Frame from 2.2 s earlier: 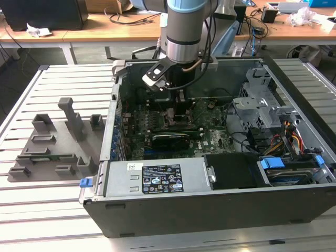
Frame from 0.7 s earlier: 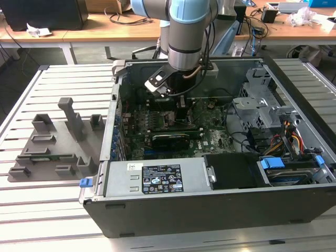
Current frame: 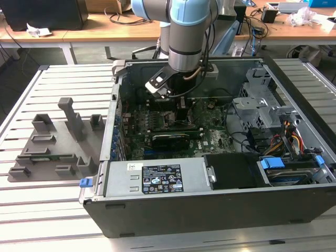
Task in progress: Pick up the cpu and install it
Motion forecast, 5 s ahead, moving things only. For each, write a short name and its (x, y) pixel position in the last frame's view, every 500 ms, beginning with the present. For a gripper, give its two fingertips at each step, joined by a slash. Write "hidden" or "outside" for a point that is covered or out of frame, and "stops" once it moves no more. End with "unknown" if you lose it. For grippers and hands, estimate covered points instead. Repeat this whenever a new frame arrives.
gripper: (178, 127)/(176, 116) (178, 127)/(176, 117) (178, 127)/(176, 116) (178, 128)/(176, 115) (178, 126)/(176, 113) (178, 123)/(177, 116) (175, 120)/(175, 120) (175, 121)/(175, 121) (179, 121)/(179, 121) (179, 119)/(179, 119) (180, 116)/(180, 115)

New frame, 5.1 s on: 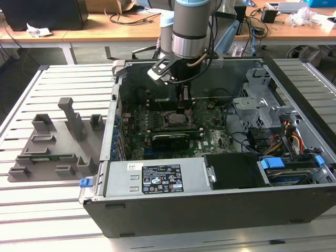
gripper: (180, 115)/(180, 115) (180, 113)/(180, 113) (180, 109)/(180, 109) (180, 107)/(180, 107) (181, 104)/(181, 104) (181, 98)/(181, 98) (181, 94)/(181, 94) (181, 90)/(181, 90) (182, 87)/(182, 86) stops

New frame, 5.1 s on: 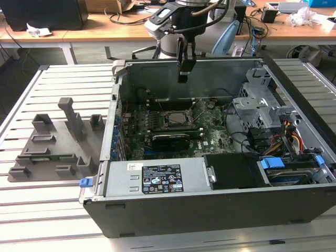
gripper: (182, 85)/(182, 84) (182, 85)/(182, 84) (182, 84)/(182, 84) (184, 84)/(184, 84) (194, 84)/(194, 84) (203, 83)/(203, 83) (212, 83)/(212, 83) (215, 83)/(215, 83) stops

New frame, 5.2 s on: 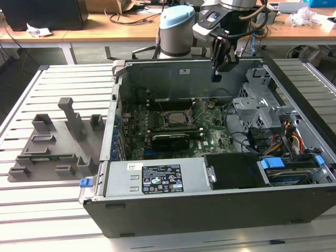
gripper: (215, 83)/(215, 83) (214, 87)/(214, 87) (214, 89)/(214, 89) (214, 90)/(214, 90) (213, 92)/(213, 92) (213, 93)/(213, 93) (213, 94)/(213, 94) (212, 96)/(212, 96) (212, 100)/(212, 100) (210, 103)/(210, 103) (209, 105)/(209, 105)

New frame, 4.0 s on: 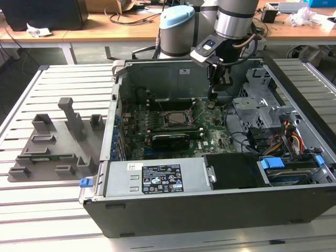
gripper: (212, 100)/(212, 100) (210, 103)/(210, 103) (209, 105)/(209, 105) (207, 106)/(207, 106) (206, 106)/(206, 106) (205, 106)/(205, 106) (205, 106)/(205, 106) (202, 106)/(202, 106) (201, 106)/(201, 106) stops

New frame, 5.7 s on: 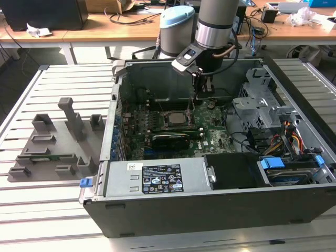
metal CPU socket retention plate: (191, 109) (187, 112) (183, 115) (179, 117) stops
gripper: (197, 106)/(197, 106) (196, 106)/(196, 106) (194, 106)/(194, 106) (193, 107)/(192, 106) (191, 107)/(191, 106) (190, 107)/(190, 106) (189, 107)/(189, 107) (182, 108)/(182, 108) (179, 111)/(179, 111) (176, 113)/(176, 113) (173, 115)/(173, 115)

